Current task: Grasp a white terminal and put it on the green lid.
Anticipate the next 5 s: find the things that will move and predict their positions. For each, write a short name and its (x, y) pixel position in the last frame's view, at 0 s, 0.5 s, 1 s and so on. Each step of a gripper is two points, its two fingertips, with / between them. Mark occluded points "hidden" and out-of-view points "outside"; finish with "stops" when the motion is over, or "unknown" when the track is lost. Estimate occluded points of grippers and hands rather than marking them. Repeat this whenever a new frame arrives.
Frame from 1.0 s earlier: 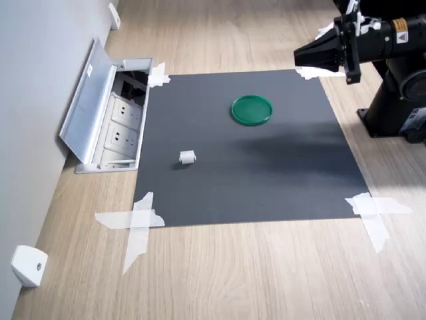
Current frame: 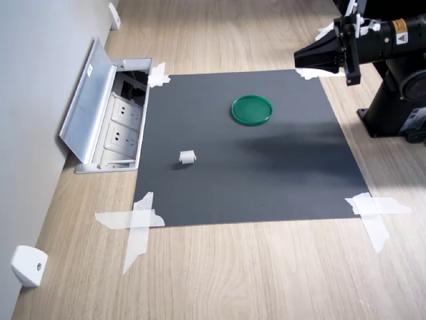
white terminal block: (188, 157) (188, 157) (188, 157) (188, 157) (188, 157) (188, 157) (188, 157) (188, 158) (198, 144) (223, 117) (245, 101)
black robot gripper: (295, 59)/(296, 62) (295, 57)/(296, 61) (290, 58)/(291, 61) (276, 63)/(278, 65) (243, 69)/(251, 80) (207, 95)/(224, 119) (192, 131)/(207, 155) (188, 150)/(197, 167) (201, 141)/(205, 149) (226, 114)/(231, 122) (247, 98)/(251, 106)

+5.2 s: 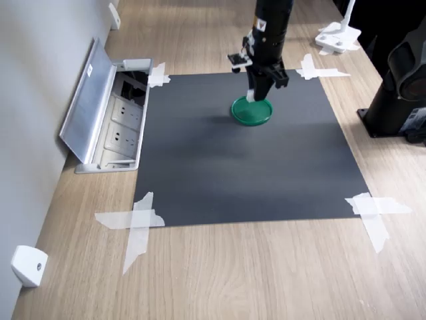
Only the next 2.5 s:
white terminal block: (254, 95) (258, 101) (261, 108) (264, 113) stops
black robot gripper: (256, 92)/(260, 100) (262, 66)/(266, 74) (267, 40)/(272, 47) (274, 21)/(279, 28) (285, 33)/(288, 38) (296, 45)/(297, 49)

